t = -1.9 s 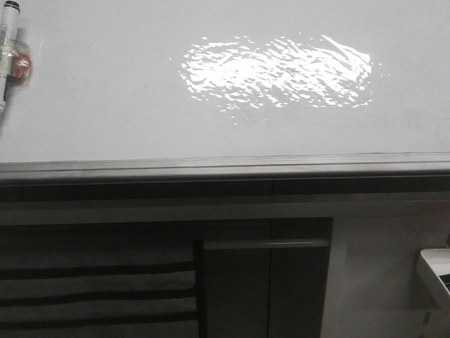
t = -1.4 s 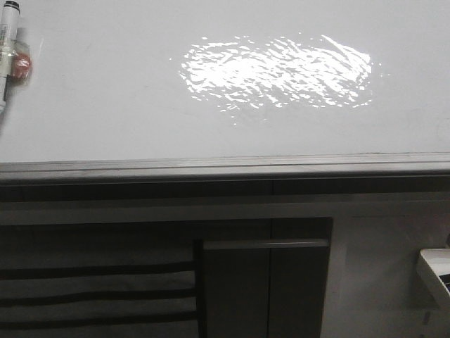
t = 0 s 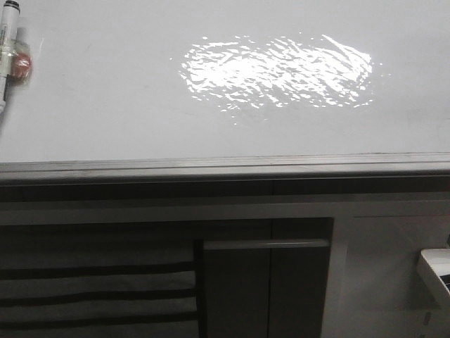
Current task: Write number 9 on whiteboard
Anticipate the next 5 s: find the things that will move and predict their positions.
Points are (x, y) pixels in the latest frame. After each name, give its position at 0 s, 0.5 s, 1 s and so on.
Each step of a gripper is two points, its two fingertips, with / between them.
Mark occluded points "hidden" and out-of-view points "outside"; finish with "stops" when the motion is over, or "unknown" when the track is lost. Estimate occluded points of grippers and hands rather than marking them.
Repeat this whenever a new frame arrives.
white marker with taped red magnet: (8, 59) (8, 59) (8, 59) (8, 59) (8, 59) (8, 59) (9, 59) (20, 53) (51, 39) (112, 56) (155, 56)
left gripper: outside outside outside outside outside outside (24, 104)/(4, 82) (15, 98)/(9, 83) (22, 85)/(18, 64) (57, 106)/(59, 71) (95, 109)/(101, 64)

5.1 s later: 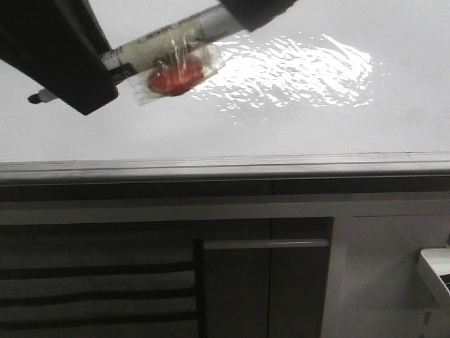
white marker with taped red magnet: (160, 53) (166, 48) (246, 27) (326, 6) (335, 22) (326, 47) (328, 59) (327, 61) (278, 58) (264, 51) (263, 49)
left gripper: (101, 106)/(107, 60) (107, 100)/(112, 54) outside outside outside outside outside outside (62, 28)/(76, 0) (179, 98)/(181, 55) (217, 107)/(212, 65)
right gripper: (238, 18)/(257, 17) (195, 39)/(221, 40) outside outside outside (328, 51)/(351, 56) (336, 53)/(359, 58) (339, 55)/(362, 58) (306, 56)/(324, 48) (299, 48)/(316, 38) (299, 46)/(316, 37)

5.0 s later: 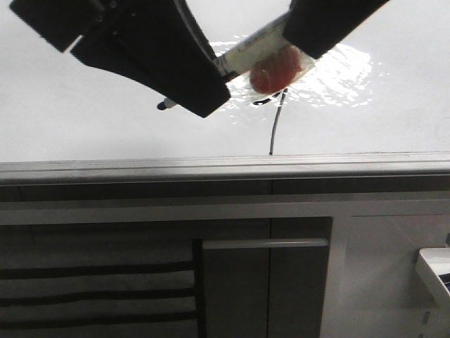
white marker with taped red magnet: (263, 49) (264, 49) (140, 22) (88, 37) (35, 53) (1, 65) stops
left gripper: (217, 107)/(212, 65) (215, 106)/(212, 65) (109, 68)/(104, 44) (68, 81)/(67, 49) (27, 95)/(30, 54) (6, 108)/(9, 63) (13, 96)/(1, 42) outside outside outside outside

